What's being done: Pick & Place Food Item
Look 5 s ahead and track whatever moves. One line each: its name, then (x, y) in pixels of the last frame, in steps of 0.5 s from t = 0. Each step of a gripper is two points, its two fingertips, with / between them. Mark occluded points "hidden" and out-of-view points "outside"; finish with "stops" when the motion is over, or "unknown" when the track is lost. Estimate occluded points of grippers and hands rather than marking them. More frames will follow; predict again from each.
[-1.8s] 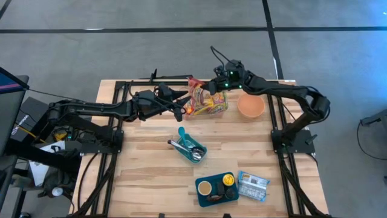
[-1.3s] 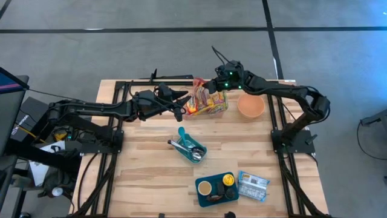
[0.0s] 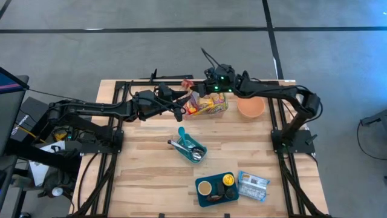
red snack bag: (197, 95) (196, 96) (197, 96) (200, 97) (204, 98) (207, 99) (209, 99) stops
robot's right gripper: (191, 88)/(191, 88) (186, 88)/(186, 88) (193, 91)/(193, 91) (205, 89)/(205, 89) (213, 93)/(213, 93) (220, 98)/(220, 98) (222, 100)/(223, 99) (222, 100)/(227, 97) (226, 99)/(230, 97) (226, 91)/(229, 89) (246, 96)/(246, 96)

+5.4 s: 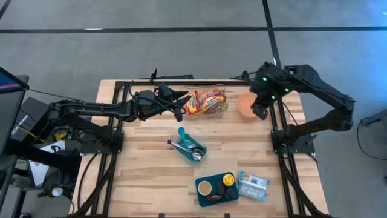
robot's right gripper: (251, 107)/(251, 107) (256, 125)/(256, 125) (262, 145)/(262, 145) (268, 156)/(268, 156) (267, 171)/(267, 171) (272, 178)/(272, 178) (274, 183)/(274, 183) (275, 183)/(275, 183) (272, 183)/(269, 175) (270, 184)/(268, 174) (268, 185)/(267, 176)

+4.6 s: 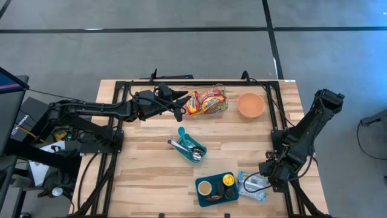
light blue snack bag: (253, 187) (253, 187) (253, 187) (253, 187) (253, 187) (253, 187) (253, 187) (253, 188) (259, 189) (259, 179) (244, 153)
robot's right gripper: (270, 182)/(268, 173) (269, 186)/(267, 177) (270, 188)/(269, 181) (268, 187)/(268, 180) (269, 187)/(268, 182) (269, 186)/(268, 182) (268, 185)/(268, 185) (268, 189)/(268, 189) (273, 193)/(273, 193) (272, 184)/(272, 184) (250, 155)/(250, 155)

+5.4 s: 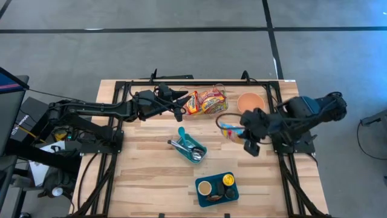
light blue snack bag: (233, 133) (229, 119) (221, 117) (219, 121) (217, 126) stops
robot's left gripper: (189, 92)/(191, 96) (189, 92)/(191, 96) (189, 92)/(191, 96) (189, 90)/(192, 94) (196, 114)/(196, 118) (201, 121)/(200, 128) (204, 117)/(204, 127) (207, 119)/(206, 129) (207, 123)/(206, 127) stops
robot's right gripper: (241, 137)/(241, 137) (233, 122)/(233, 122) (225, 118)/(225, 118) (222, 118)/(222, 118) (222, 125)/(222, 125) (221, 130)/(221, 130) stops

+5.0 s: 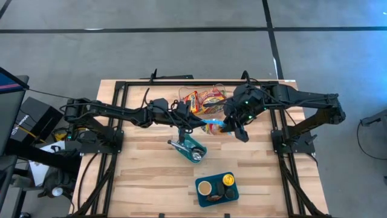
light blue snack bag: (216, 127) (212, 125) (206, 95) (189, 77) (190, 83) (190, 87) (190, 90) (190, 94) (190, 96) stops
robot's left gripper: (207, 124)/(207, 124) (207, 122)/(207, 122) (202, 98)/(202, 98) (187, 78)/(187, 78) (187, 81)/(187, 81) (188, 87)/(188, 87) (188, 89)/(188, 89) (192, 94)/(193, 95) (194, 97)/(198, 99) (199, 98)/(205, 103) (196, 85)/(199, 88)
robot's right gripper: (221, 131)/(221, 128) (229, 126)/(229, 120) (236, 116)/(237, 112) stops

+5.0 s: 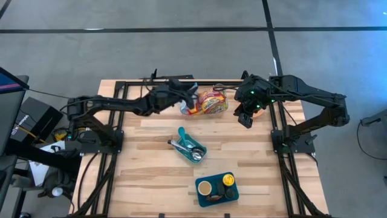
robot's left gripper: (196, 85)/(199, 88) (190, 92)/(190, 92) (192, 97)/(192, 97) (183, 89)/(183, 89) (178, 86)/(178, 86) (173, 85)/(173, 85) (146, 81)/(146, 81) (122, 83)/(122, 83) (110, 85)/(110, 86) (101, 87)/(101, 87) (90, 90)/(90, 91)
robot's right gripper: (235, 114)/(235, 112) (233, 114)/(234, 111) (228, 110)/(228, 109) (220, 107)/(220, 107) (226, 105)/(226, 105) (229, 105)/(229, 104) (252, 93)/(252, 93) (278, 97)/(278, 97) (293, 103)/(293, 102) (305, 107)/(305, 107) (300, 107)/(300, 106)

